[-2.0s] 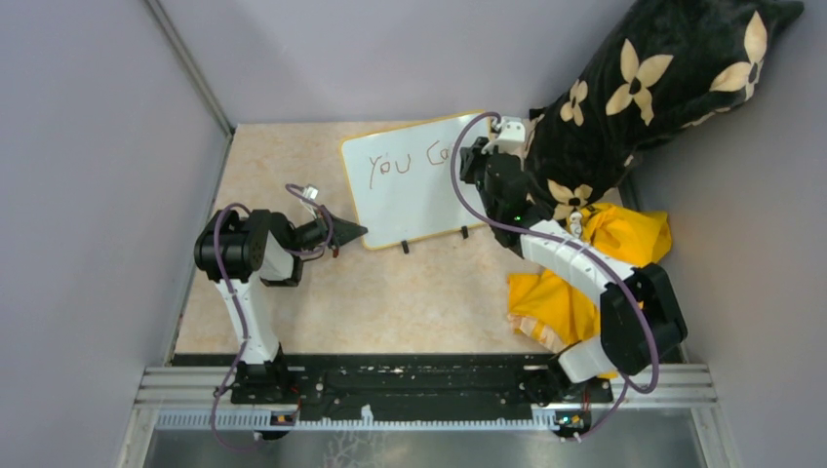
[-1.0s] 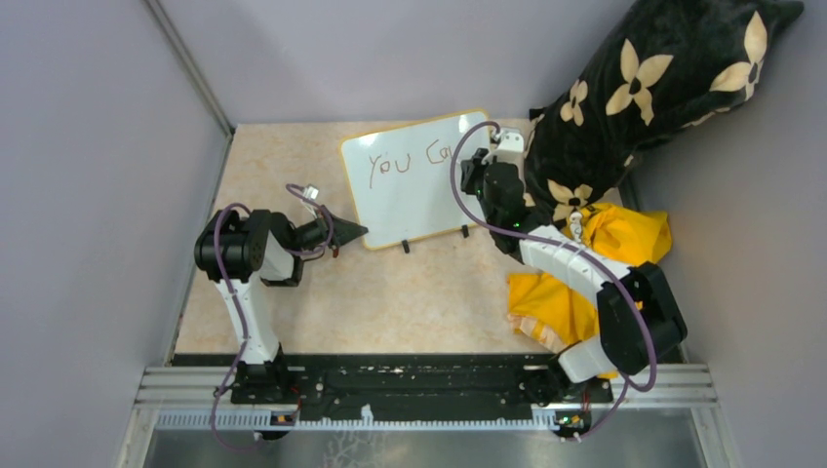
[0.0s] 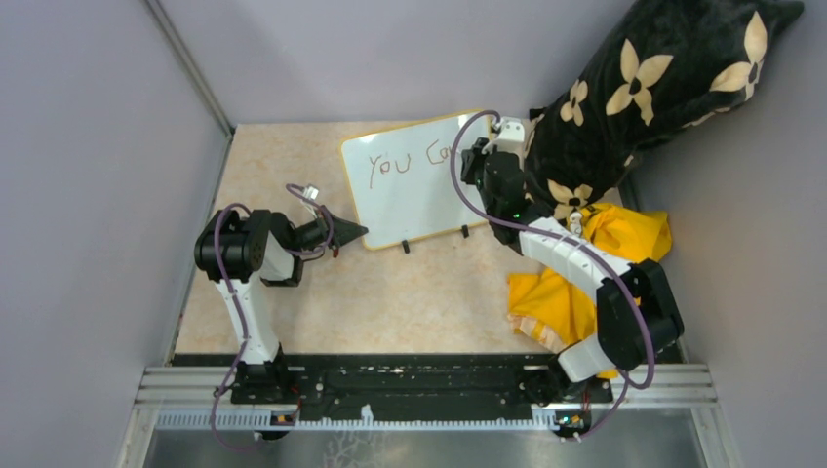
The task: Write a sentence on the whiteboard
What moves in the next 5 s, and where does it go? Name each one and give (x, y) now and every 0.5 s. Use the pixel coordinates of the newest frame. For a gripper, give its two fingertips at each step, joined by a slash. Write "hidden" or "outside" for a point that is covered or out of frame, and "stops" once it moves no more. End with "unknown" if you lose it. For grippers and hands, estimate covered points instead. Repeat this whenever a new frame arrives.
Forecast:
whiteboard marker: (461, 151) (468, 149) (472, 159) (479, 158) (433, 214) (415, 228) (397, 215) stops
robot's right gripper: (467, 151)/(470, 151) (474, 147)/(477, 147) (477, 158)/(479, 159) (483, 157)/(485, 157) (433, 220)/(435, 219) (416, 227)/(419, 226) (398, 209)/(401, 208) stops

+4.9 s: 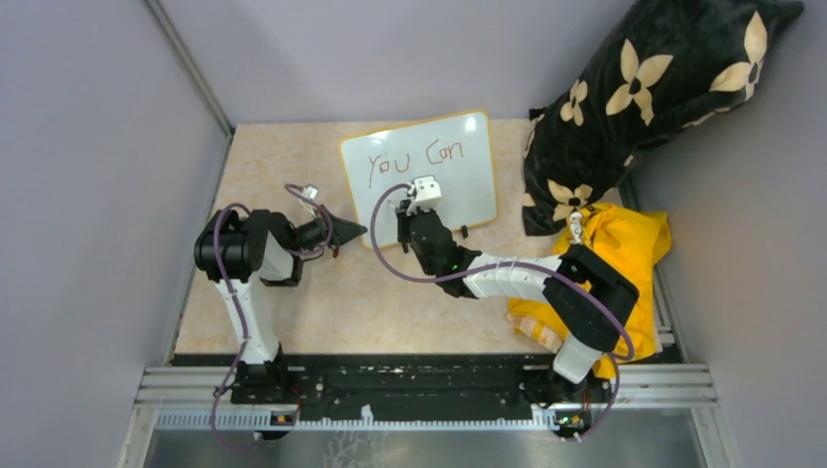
whiteboard marker: (397, 208) (400, 222) (400, 222) (395, 220) (390, 224) (395, 233) (397, 228) (398, 217) (409, 215) (404, 213) (402, 217)
robot's right gripper: (400, 207)/(403, 207) (405, 221)/(407, 221) (404, 221)/(406, 220) (399, 218)/(401, 217) (391, 222)/(394, 221) (398, 232)/(400, 231) (402, 226)/(404, 225) (402, 215)/(404, 214) (416, 213)/(418, 212) (407, 212)/(410, 212) (405, 214)/(408, 213)

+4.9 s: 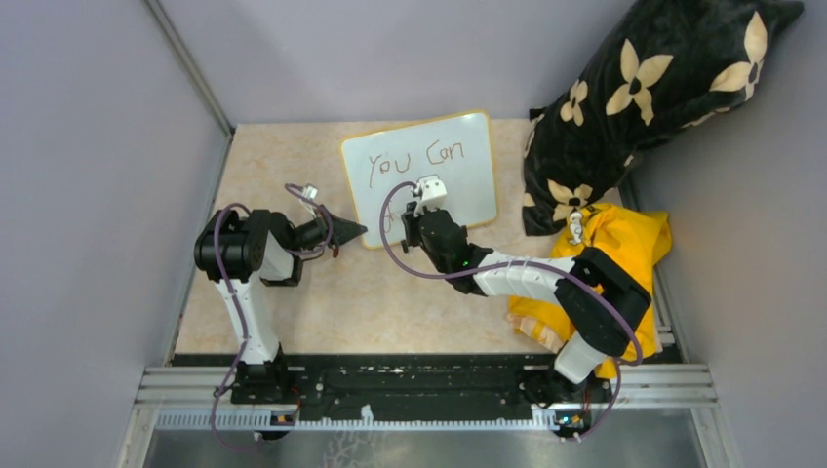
whiteboard marker: (402, 216) (403, 222) (408, 223) (410, 216) (408, 211) (404, 212) (408, 212) (426, 205) (430, 206) (427, 202) (425, 201)
robot's right gripper: (405, 214)/(408, 213) (407, 220)/(410, 219) (413, 223)/(415, 223) (414, 217)/(416, 217) (412, 209)/(415, 208) (406, 213)/(409, 212) (407, 214)/(409, 214) (440, 197)/(442, 197) (432, 206)/(435, 206) (427, 199)/(430, 198) (428, 201)/(430, 200)

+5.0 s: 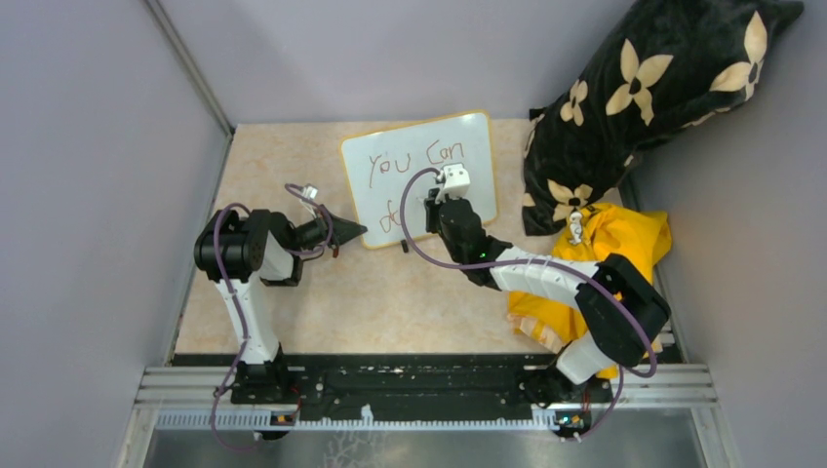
whiteboard marker: (425, 200) (426, 212) (430, 217) (431, 215) (427, 213) (424, 212) (425, 210) (434, 209) (433, 195) (432, 195) (434, 205)
robot's right gripper: (428, 200)/(430, 200) (428, 214)/(430, 213) (435, 220)/(437, 219) (436, 217)/(439, 217) (425, 210)/(427, 210) (424, 211)/(427, 211) (431, 208)/(433, 208) (440, 209)/(442, 209) (436, 194)/(439, 194) (436, 194)/(439, 194) (438, 203)/(440, 202)

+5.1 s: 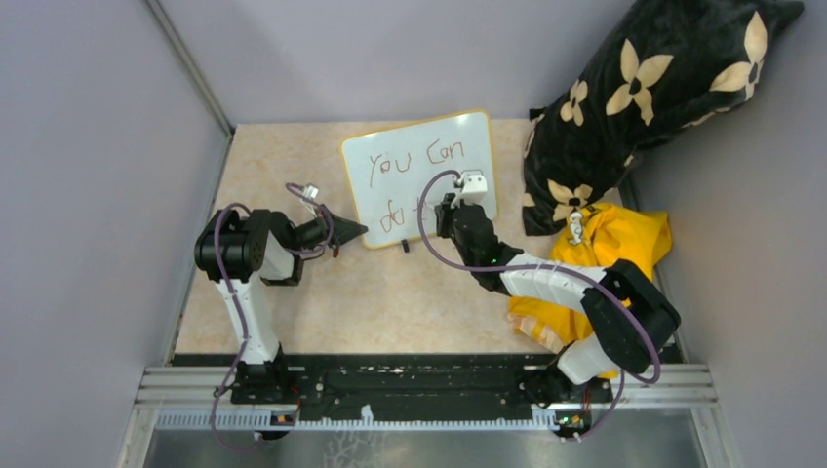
whiteboard marker: (434, 207) (438, 214) (437, 211) (435, 207) (439, 206) (443, 208) (447, 216) (451, 204) (446, 192) stops
robot's right gripper: (439, 206)/(442, 205) (443, 216)/(446, 216) (442, 211)/(444, 211) (441, 206)/(443, 206) (444, 204)/(447, 204) (448, 207)/(450, 207) (452, 215)/(455, 215) (456, 202)/(459, 202) (450, 191)/(453, 191) stops

